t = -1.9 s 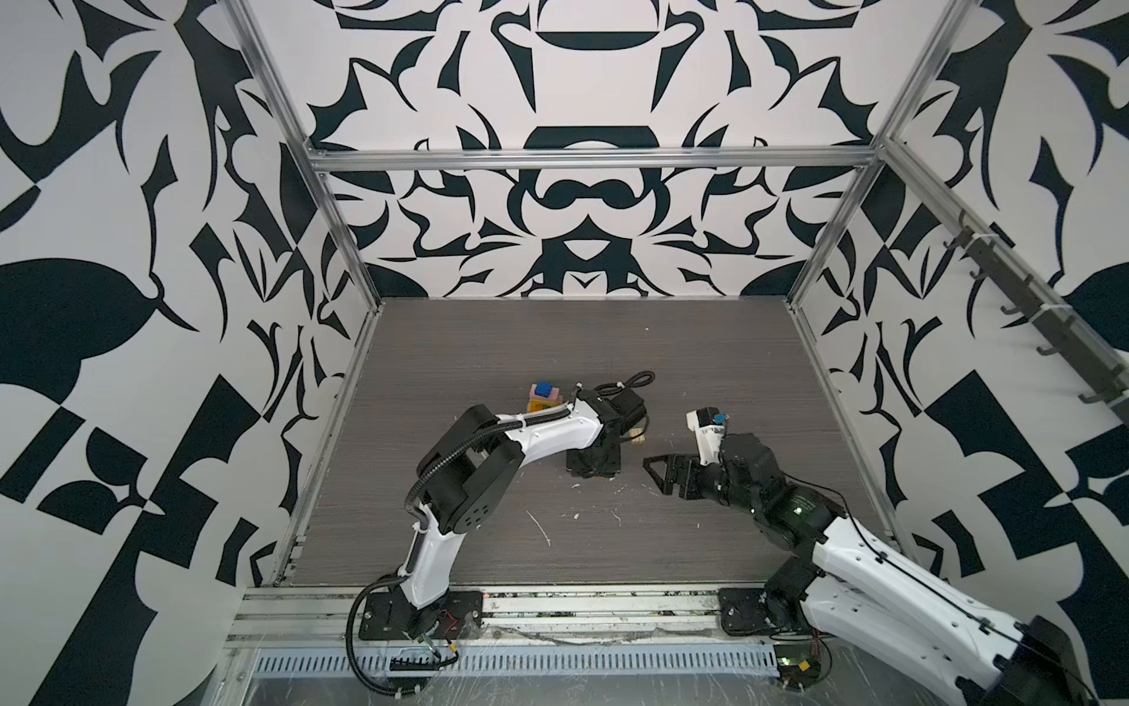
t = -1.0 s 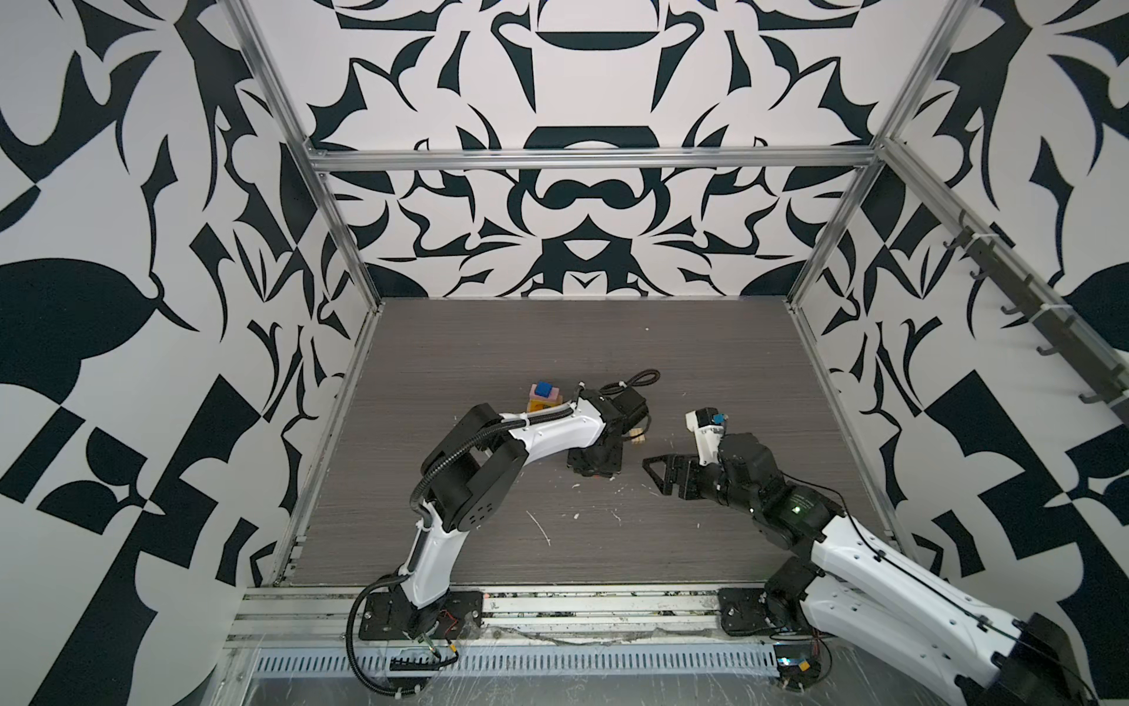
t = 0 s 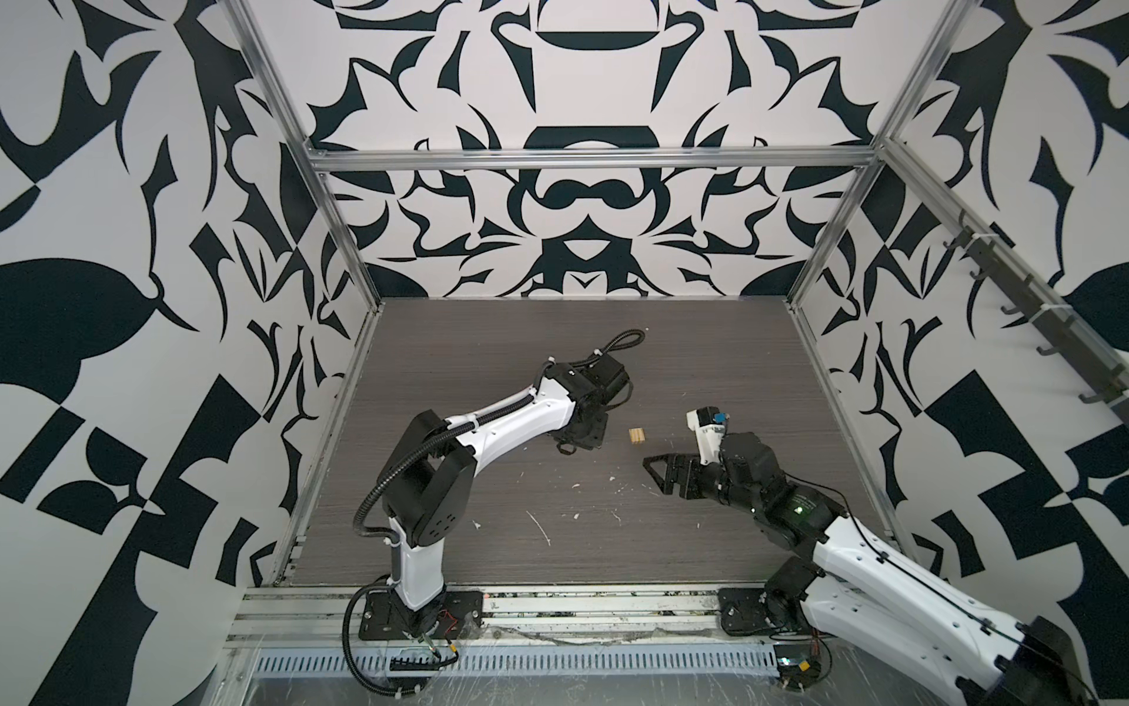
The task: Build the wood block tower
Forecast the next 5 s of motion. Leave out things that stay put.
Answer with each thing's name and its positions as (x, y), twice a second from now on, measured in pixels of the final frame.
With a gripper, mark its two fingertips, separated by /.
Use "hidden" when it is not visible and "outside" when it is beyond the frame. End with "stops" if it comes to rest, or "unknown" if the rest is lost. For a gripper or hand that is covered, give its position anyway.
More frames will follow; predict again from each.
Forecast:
robot's left gripper: (570, 435)/(585, 439) (544, 402)/(558, 405) (541, 382)/(555, 385) stops

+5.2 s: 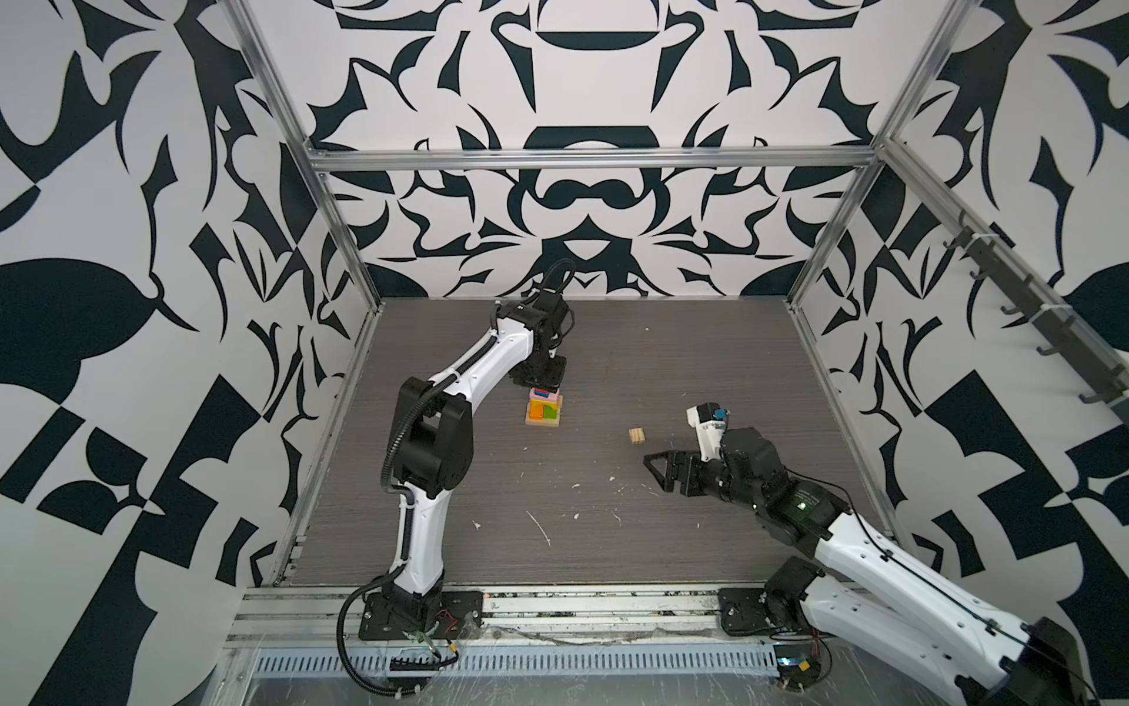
robot's left gripper: (533, 385)/(553, 389) (524, 381)/(556, 389) (535, 371)/(568, 381) (558, 377)/(593, 384) (591, 392)/(624, 394) (618, 415)/(649, 414) (619, 427)/(649, 426) (626, 431)/(656, 432) (621, 431)/(643, 434) stops

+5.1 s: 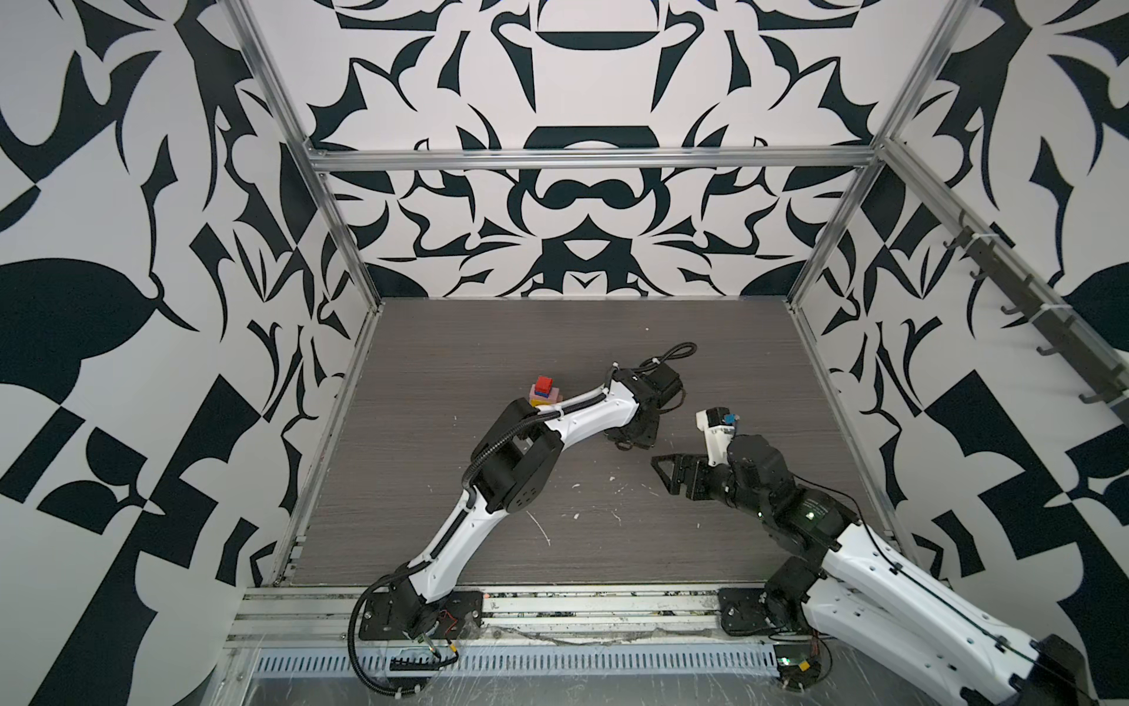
robot's left gripper: (623, 437)/(641, 441) (624, 438)/(638, 441) (620, 434)/(634, 438) (610, 425)/(624, 429) (587, 403)/(601, 406) (564, 388)/(578, 391) (545, 382)/(559, 385) (535, 374)/(550, 377) stops

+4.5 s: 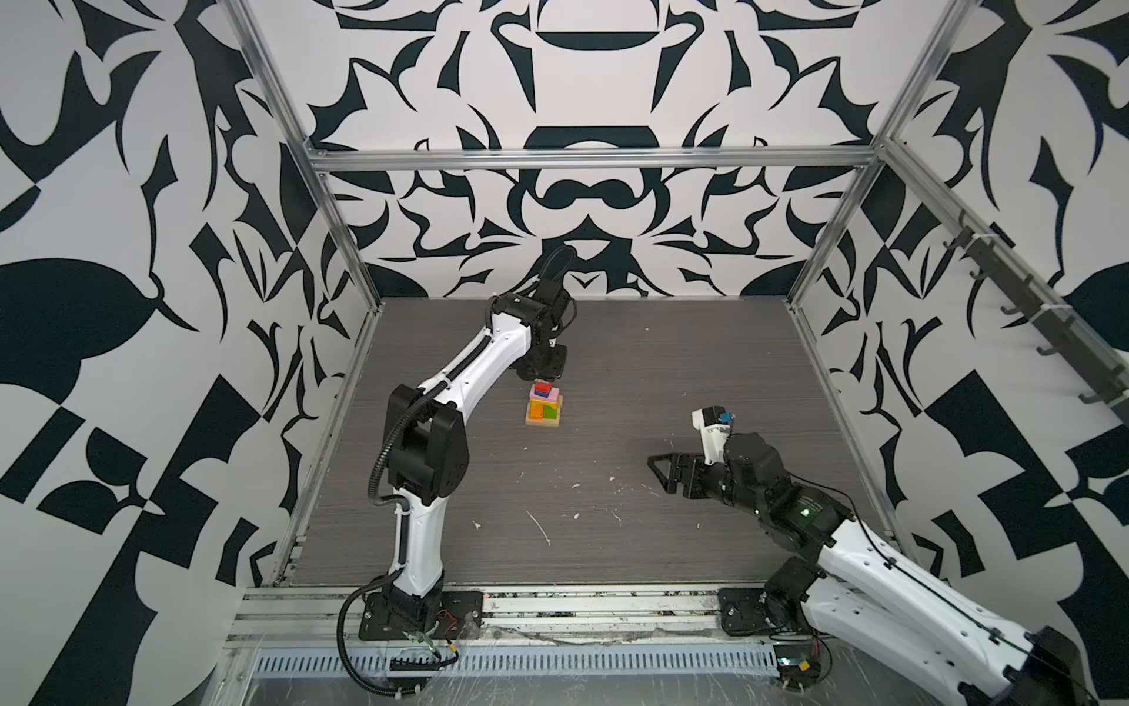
robot's left gripper: (536, 374)/(550, 376) (537, 375)/(550, 378) (537, 376)/(550, 379) (537, 377)/(550, 380) (536, 379)/(549, 382) (533, 379)/(552, 382) (525, 377)/(559, 383) (515, 368)/(559, 376) (488, 352)/(535, 357) (423, 374)/(471, 372) (416, 403)/(461, 398)
robot's right gripper: (648, 461)/(680, 462) (648, 462)/(680, 462) (648, 462)/(680, 462) (648, 462)/(680, 462) (648, 462)/(680, 462) (648, 462)/(680, 462) (648, 462)/(680, 462) (649, 460)/(683, 458) (652, 448)/(692, 437) (692, 415)/(741, 409) (704, 422)/(752, 416)

